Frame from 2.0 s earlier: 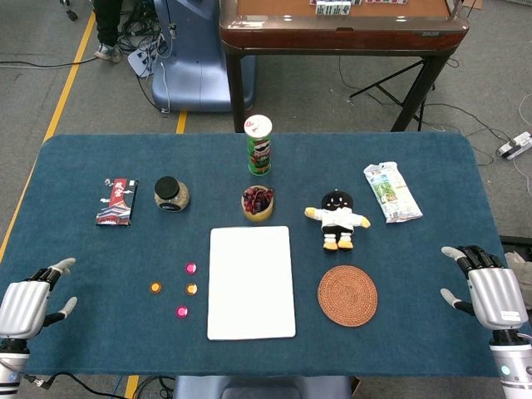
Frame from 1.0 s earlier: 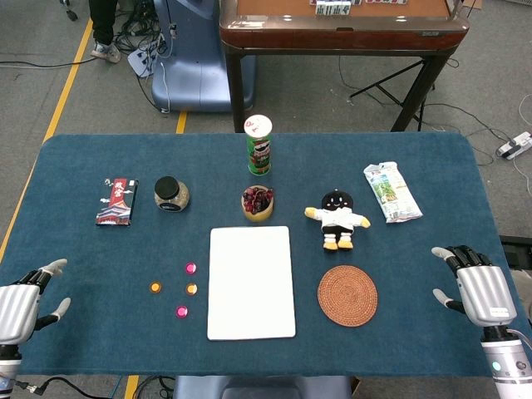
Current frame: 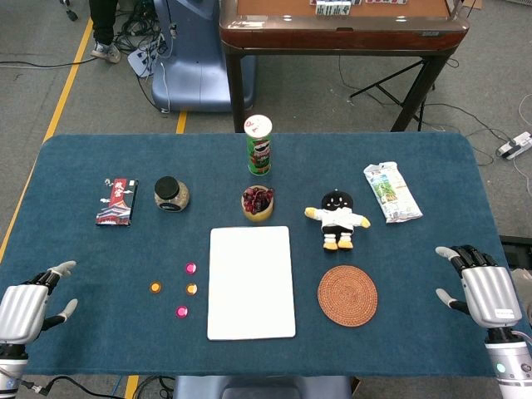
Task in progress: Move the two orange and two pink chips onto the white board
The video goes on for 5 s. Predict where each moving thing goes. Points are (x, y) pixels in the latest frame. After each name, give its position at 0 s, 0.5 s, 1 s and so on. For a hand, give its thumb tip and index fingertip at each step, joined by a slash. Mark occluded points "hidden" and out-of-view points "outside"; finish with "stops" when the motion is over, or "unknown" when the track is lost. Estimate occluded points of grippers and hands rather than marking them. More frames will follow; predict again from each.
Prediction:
left robot hand: (76, 301)/(75, 263) (114, 297)/(119, 259) (146, 302)/(159, 263) (153, 306)/(168, 271) (152, 304)/(164, 273) (153, 299)/(161, 273) (152, 297)/(159, 274) (153, 297)/(159, 276) (154, 297)/(158, 278) (155, 294)/(158, 279) (155, 293)/(159, 279)

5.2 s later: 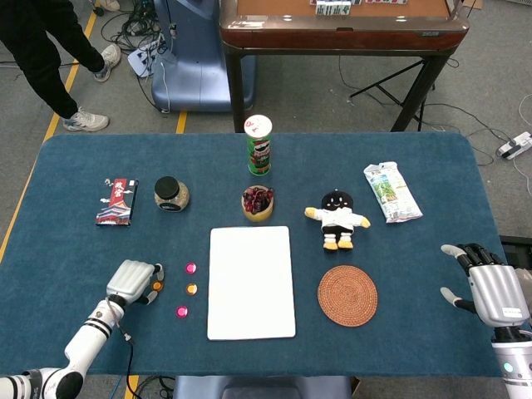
orange chip: (157, 286) (179, 284) (209, 293) (224, 303) (232, 302) stops
left robot hand: (155, 293)/(160, 279) (177, 291)/(182, 278) (206, 300)/(213, 286) (220, 310)/(230, 296) (227, 309)/(239, 295) (226, 310)/(240, 295) (208, 310)/(225, 289) (194, 303)/(208, 282) (187, 298)/(199, 279) stops
right robot hand: (442, 288)/(442, 247) (445, 288)/(446, 247) (452, 289)/(455, 246) (458, 289)/(464, 246) (463, 287)/(469, 244) (464, 287)/(471, 244) (462, 287)/(469, 244) (459, 288)/(465, 245) stops

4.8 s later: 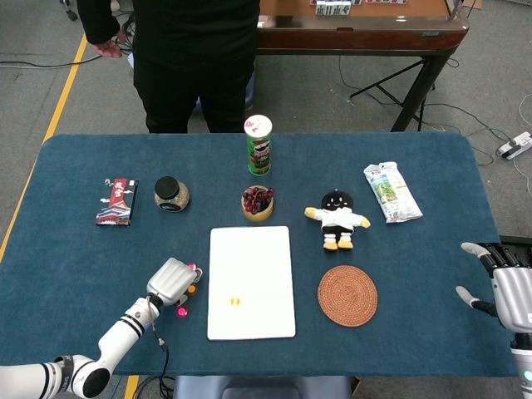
orange chip: (191, 289) (191, 288) (205, 284) (212, 292) (219, 296) stops
left robot hand: (186, 297)/(195, 281) (188, 293)/(195, 281) (200, 290)/(209, 277) (207, 298)/(215, 284) (214, 302)/(223, 288) (210, 303)/(223, 286) (194, 303)/(205, 288) (184, 315)/(195, 301) (182, 320)/(194, 308) (180, 318)/(191, 306) (178, 318)/(187, 307)

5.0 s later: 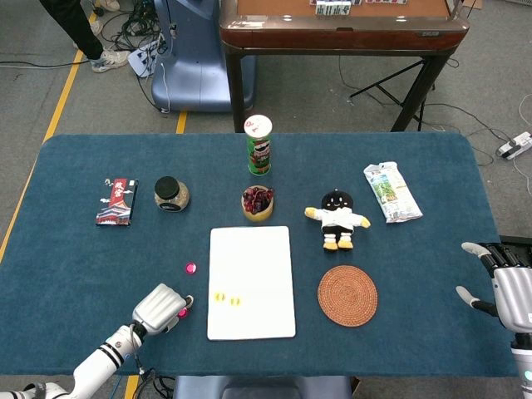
pink chip: (181, 312) (181, 313) (181, 313) (182, 313) (183, 313) (190, 301) (206, 284) (223, 273) (235, 263) (241, 259) (241, 259)
left robot hand: (178, 318)/(187, 307) (177, 319)/(186, 308) (177, 319)/(186, 308) (178, 319)/(187, 308) (179, 319)/(188, 308) (186, 307)/(195, 294) (201, 290)/(211, 278) (219, 279)/(229, 267) (230, 269)/(241, 255) (230, 267)/(248, 242) (209, 274)/(225, 249)
right robot hand: (456, 288)/(462, 245) (456, 288)/(462, 245) (456, 288)/(462, 245) (456, 288)/(462, 245) (457, 288)/(463, 245) (457, 288)/(463, 245) (462, 288)/(470, 245) (471, 288)/(481, 243) (479, 287)/(491, 243) (481, 287)/(495, 243) (476, 287)/(488, 243)

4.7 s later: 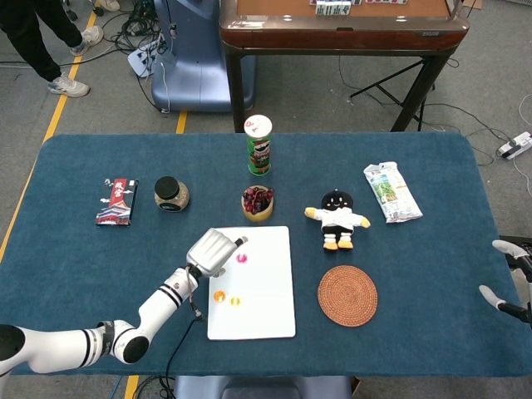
pink chip: hidden (190, 268) (190, 268) (190, 268) (190, 268) (190, 268) (191, 268) (194, 266) (204, 261) (216, 255) (224, 253)
left robot hand: (224, 270)/(246, 240) (196, 278)/(207, 257) (191, 278)/(200, 258) (187, 276)/(195, 258) (187, 275)/(194, 259) (188, 275)/(195, 260) (188, 274)/(195, 261) (191, 273)/(198, 260) (201, 268)/(207, 255) (214, 262)/(220, 249) (221, 259)/(228, 246)
right robot hand: (480, 287)/(493, 243) (473, 288)/(484, 243) (471, 288)/(481, 244) (470, 288)/(479, 244) (470, 287)/(480, 244) (471, 287)/(480, 244) (470, 287)/(480, 244) (470, 287)/(480, 244) (471, 288)/(481, 244) (473, 288)/(483, 244) (474, 288)/(486, 244)

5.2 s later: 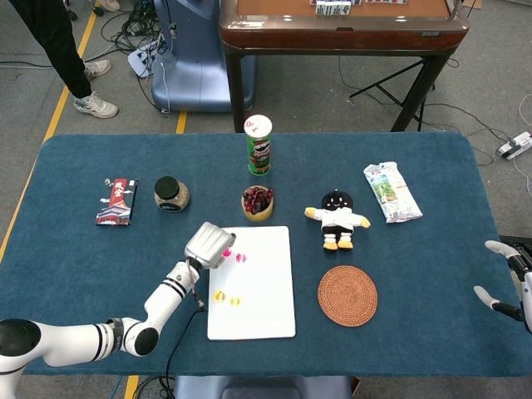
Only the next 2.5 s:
left robot hand: (224, 259)/(230, 245) (225, 258)/(233, 242) (220, 257)/(233, 234) (193, 258)/(205, 233) (141, 267)/(149, 240) (110, 273)/(116, 244)
right robot hand: (475, 288)/(486, 244) (476, 287)/(488, 244) (475, 288)/(486, 244) (469, 288)/(478, 245) (459, 288)/(465, 246) (454, 288)/(458, 246)

